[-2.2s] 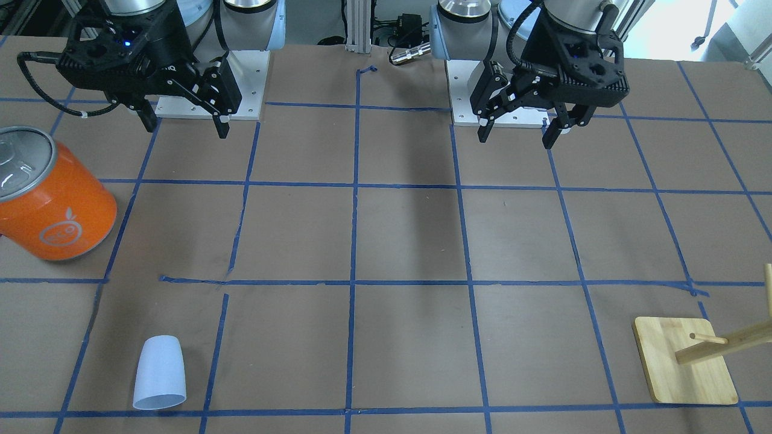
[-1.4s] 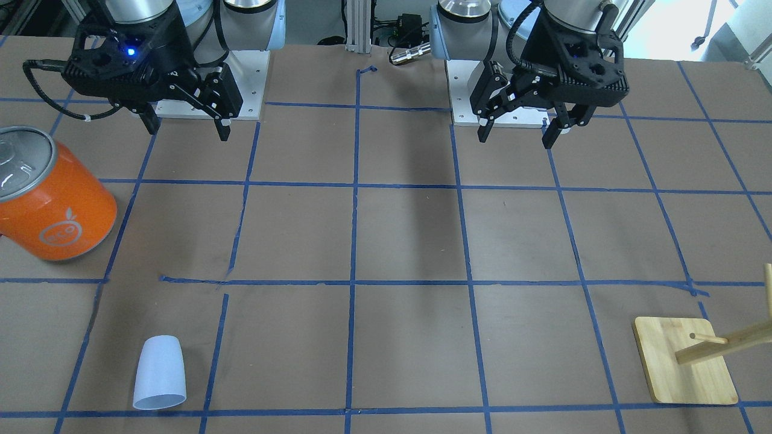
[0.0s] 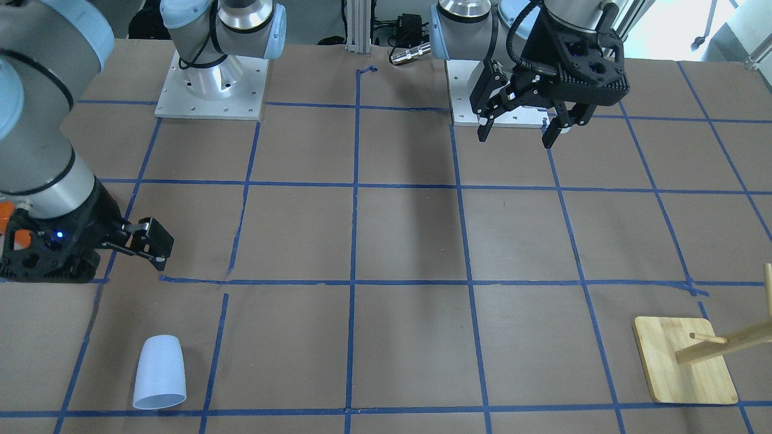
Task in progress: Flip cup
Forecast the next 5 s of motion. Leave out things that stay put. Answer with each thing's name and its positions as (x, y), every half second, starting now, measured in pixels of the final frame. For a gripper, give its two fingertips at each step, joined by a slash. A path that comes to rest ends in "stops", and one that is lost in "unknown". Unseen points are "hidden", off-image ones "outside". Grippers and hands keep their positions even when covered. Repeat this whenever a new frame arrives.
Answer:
pale blue cup: (159, 374) (159, 374) (159, 374) (159, 374) (159, 374) (159, 373) (160, 369) (160, 366) (242, 351) (333, 335) (410, 320)
robot's right gripper: (162, 264)/(100, 263) (174, 322)/(117, 324) (179, 352)/(123, 358) (187, 358)/(133, 365) (190, 353)/(139, 362) (189, 352)/(140, 361) (182, 356)/(148, 363) (185, 345)/(148, 351) (289, 318)/(253, 332) (353, 315)/(335, 340) (388, 316)/(384, 342)

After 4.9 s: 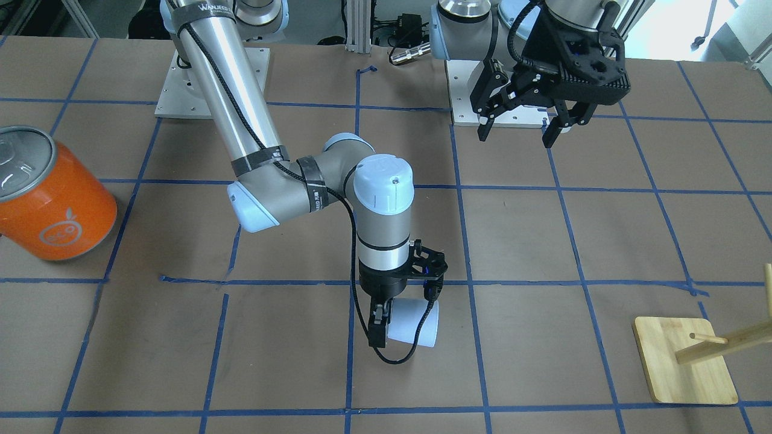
pale blue cup: (410, 322) (411, 311) (412, 301) stops
robot's left gripper: (542, 145)/(483, 138) (541, 145)/(483, 139) (541, 145)/(482, 139) (541, 146)/(482, 139) (540, 146)/(482, 140) (539, 146)/(481, 140) (532, 149)/(475, 142) (502, 168)/(452, 159) (493, 218)/(451, 206) (467, 263)/(434, 247) (437, 288)/(414, 274)
robot's right gripper: (385, 317)/(380, 343) (388, 303)/(389, 328) (387, 295)/(388, 319) (391, 292)/(392, 316) (390, 286)/(392, 316) (389, 276)/(391, 312) (380, 266)/(375, 304) (315, 288)/(271, 318) (207, 280)/(142, 283) (205, 208)/(146, 199) (227, 188)/(173, 175)

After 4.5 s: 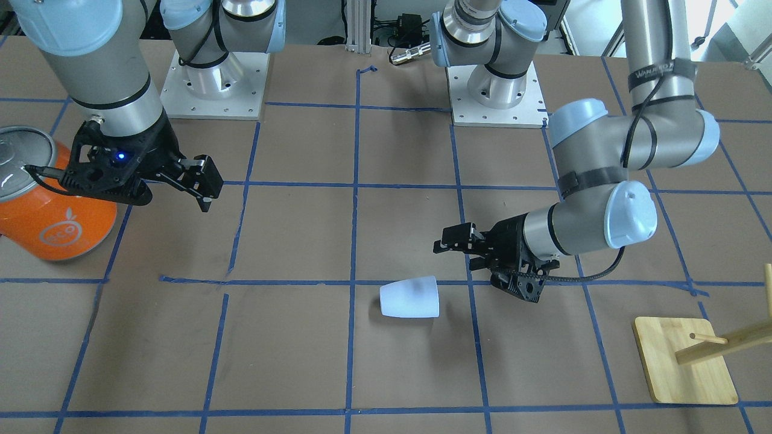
pale blue cup: (410, 299) (410, 299) (410, 299) (422, 306) (466, 326) (514, 341) (556, 343) (557, 339) stops
robot's left gripper: (466, 264)/(433, 248) (437, 288)/(414, 274) (425, 295)/(409, 285) (417, 296)/(414, 295) (443, 320)/(441, 320) (503, 332)/(500, 332) (542, 337)/(539, 336) (541, 333)/(538, 332) (562, 321)/(526, 315) (564, 236)/(506, 226) (548, 171)/(488, 159)
robot's right gripper: (207, 208)/(147, 198) (227, 188)/(173, 175) (229, 184)/(175, 172) stops

